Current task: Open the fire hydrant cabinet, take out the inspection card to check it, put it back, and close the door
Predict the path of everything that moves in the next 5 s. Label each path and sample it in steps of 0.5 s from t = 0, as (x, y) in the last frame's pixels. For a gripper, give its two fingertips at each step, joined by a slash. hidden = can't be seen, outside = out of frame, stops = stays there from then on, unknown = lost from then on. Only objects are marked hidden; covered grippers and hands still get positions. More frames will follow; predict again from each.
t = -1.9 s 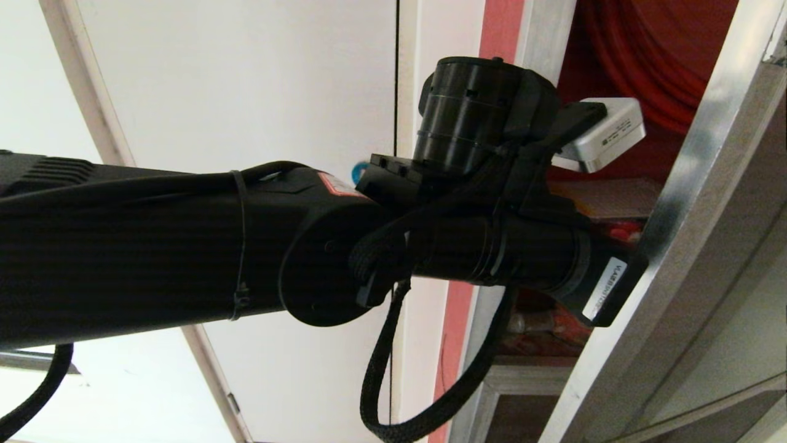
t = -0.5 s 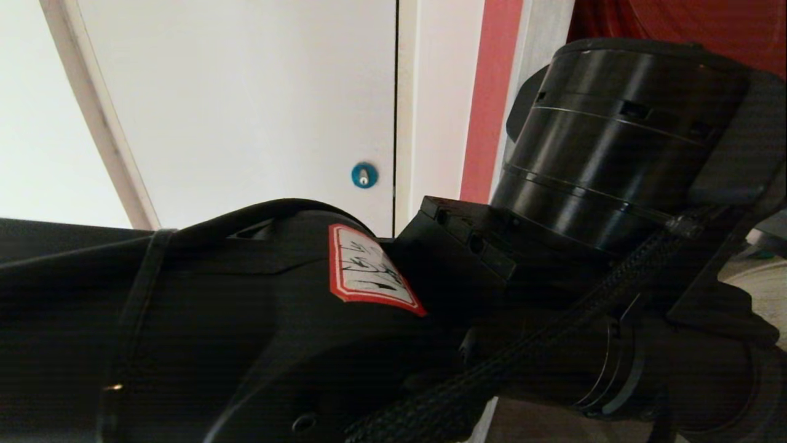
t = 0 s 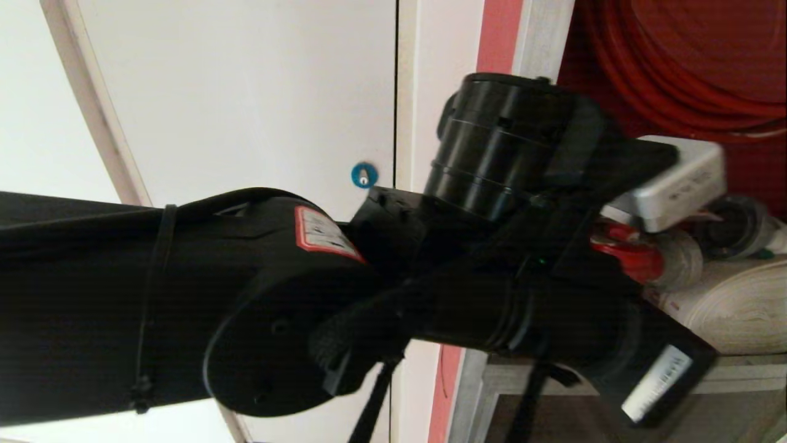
left gripper: (686, 335)/(686, 330) (443, 290)/(442, 285) (282, 268)/(281, 263) (157, 288)/(156, 282) (60, 385)/(54, 376) (26, 441)/(20, 436) outside outside outside outside outside

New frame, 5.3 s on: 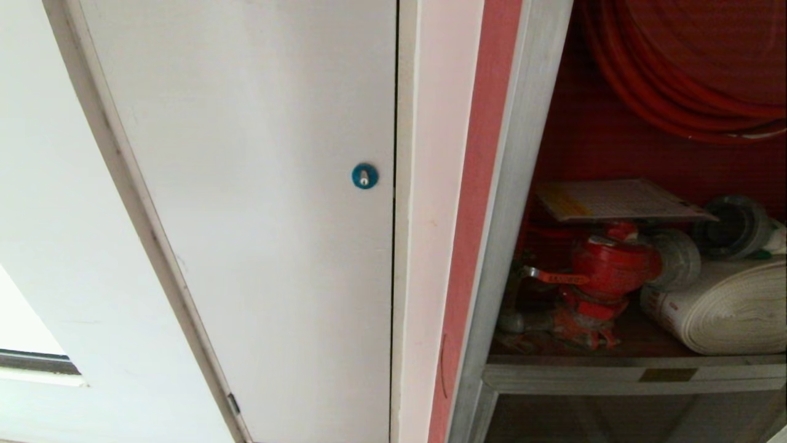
metal-framed glass cabinet door: hidden hidden hidden hidden hidden hidden (723, 295) (684, 188) (654, 153) (634, 145) (636, 145)

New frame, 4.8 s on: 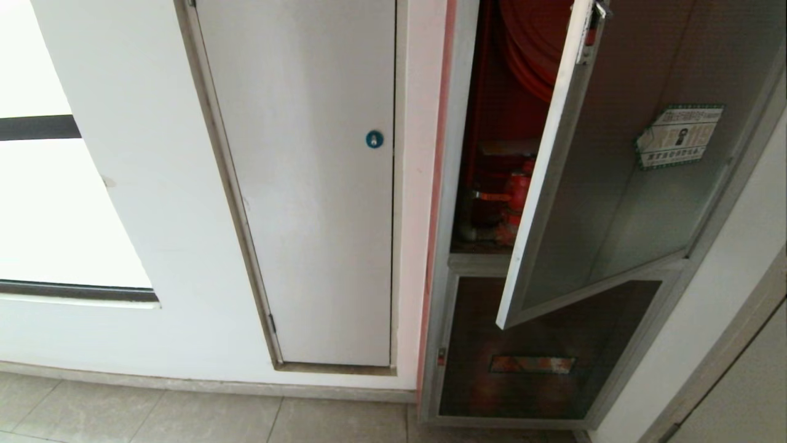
right gripper: outside outside outside outside outside (580, 213)/(582, 206) (495, 161)/(501, 156) (495, 132)/(504, 132) (506, 114)/(515, 117) (518, 107)/(527, 110) (529, 105)/(538, 108)

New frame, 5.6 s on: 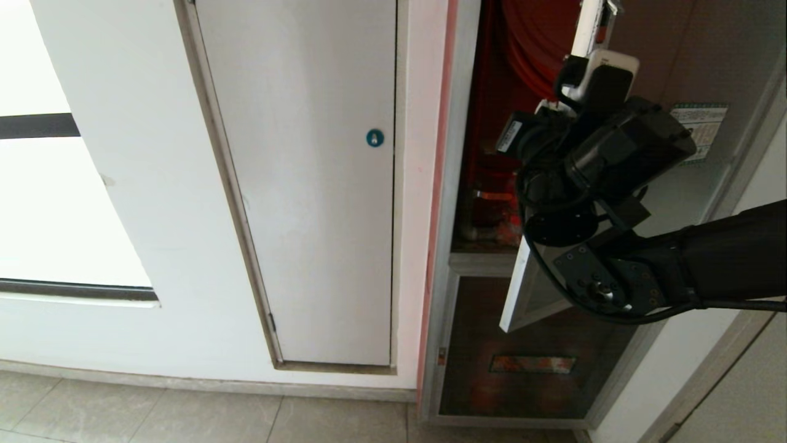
metal-framed glass cabinet door: (642, 146) (666, 160) (691, 173) (712, 199) (730, 233) (747, 260) (748, 243) (749, 229) (750, 215) stops
right gripper: (542, 103)/(552, 106) (585, 102)/(596, 105) (628, 100)/(639, 104) outside outside outside outside outside outside outside outside

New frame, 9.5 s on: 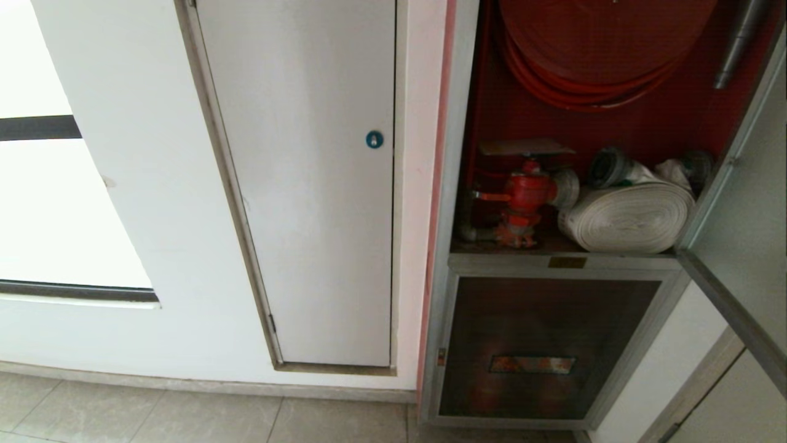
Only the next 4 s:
metal-framed glass cabinet door: (750, 215) (750, 215) (755, 236) (766, 273) (776, 304) hidden hidden hidden hidden

